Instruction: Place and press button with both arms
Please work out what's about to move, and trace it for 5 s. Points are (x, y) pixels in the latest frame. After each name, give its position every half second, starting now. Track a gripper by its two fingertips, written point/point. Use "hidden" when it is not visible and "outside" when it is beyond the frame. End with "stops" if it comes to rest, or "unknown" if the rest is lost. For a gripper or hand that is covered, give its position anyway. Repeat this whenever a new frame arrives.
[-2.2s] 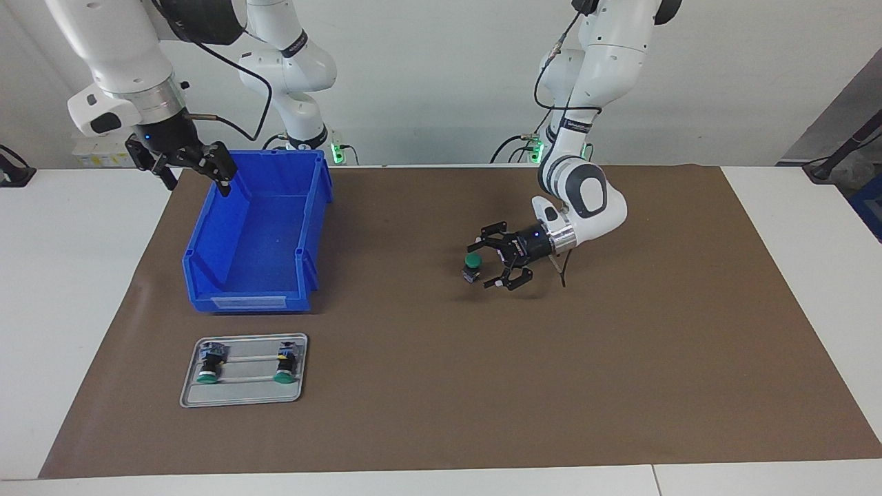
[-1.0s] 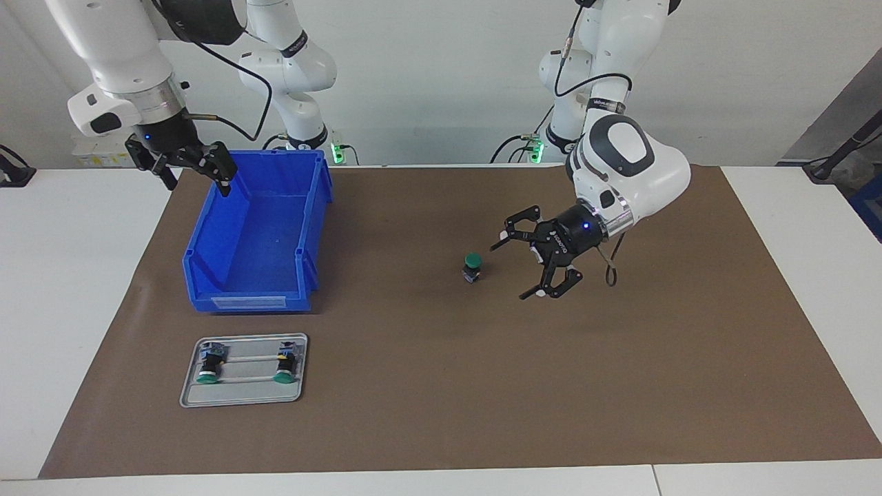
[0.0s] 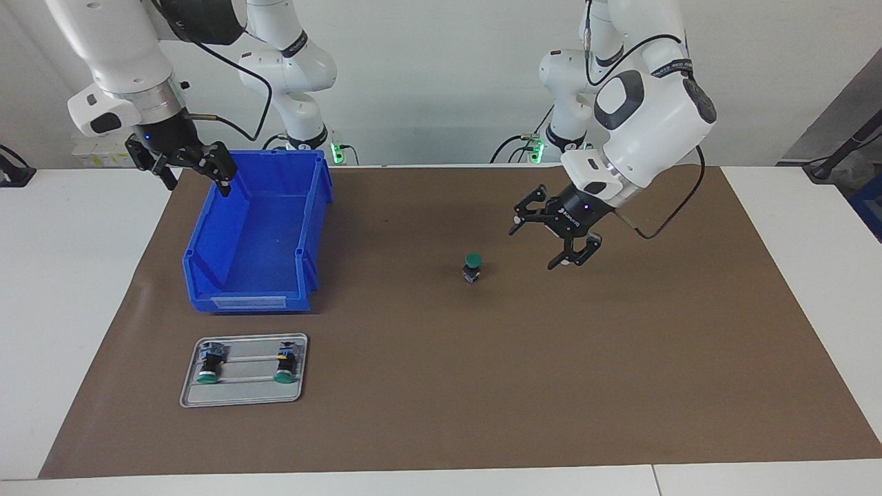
robot's left gripper: (514, 233)/(550, 265) (502, 221)/(539, 242) (487, 226)/(519, 236) (486, 243)/(510, 248) (477, 259)/(479, 259) (472, 255)/(472, 255) (473, 260)/(473, 260) (473, 261)/(473, 261) (503, 263)/(508, 264) (635, 251)/(646, 251) (639, 215)/(681, 214)
robot's right gripper: (175, 186)/(225, 192) (175, 186)/(225, 192) (175, 186)/(225, 192) (175, 186)/(225, 192) (175, 186)/(225, 192) (175, 186)/(225, 192) (175, 186)/(225, 192) (175, 186)/(225, 192) (175, 186)/(225, 192) (179, 186)/(229, 193) (250, 190)/(295, 201)

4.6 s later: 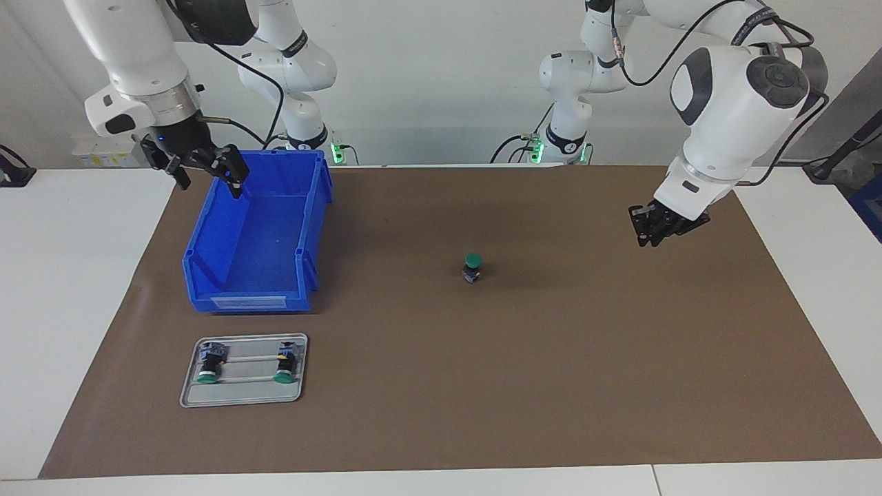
green push button: (471, 267) (471, 267) (471, 267) (471, 267) (471, 267) (471, 267) (471, 267) (444, 265) (387, 259) (289, 252) (267, 255)
robot's left gripper: (642, 243)/(654, 243) (637, 210)/(684, 209) (630, 204)/(677, 203) stops
robot's right gripper: (187, 186)/(235, 194) (262, 191)/(306, 203) (374, 233)/(411, 250) (455, 255)/(486, 274) (463, 259)/(493, 278) (460, 260)/(490, 278) (457, 263)/(485, 280) (460, 270)/(475, 278) (387, 262)/(405, 268) (279, 255)/(300, 258) (250, 263)/(269, 263)

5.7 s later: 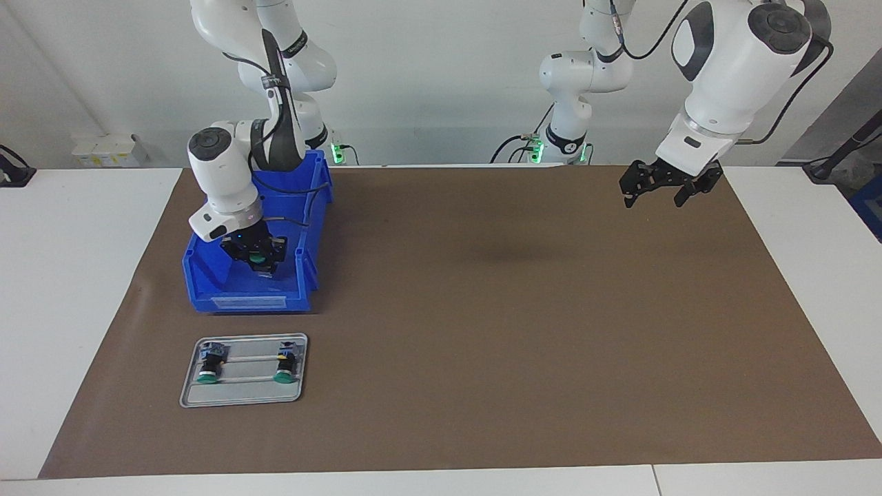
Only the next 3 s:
robot's right gripper: (256, 269)/(274, 270) (255, 269)/(275, 269) (242, 267)/(281, 269) (210, 240)/(254, 243) (163, 169)/(215, 174) (170, 177)/(221, 182) (169, 174)/(221, 178)

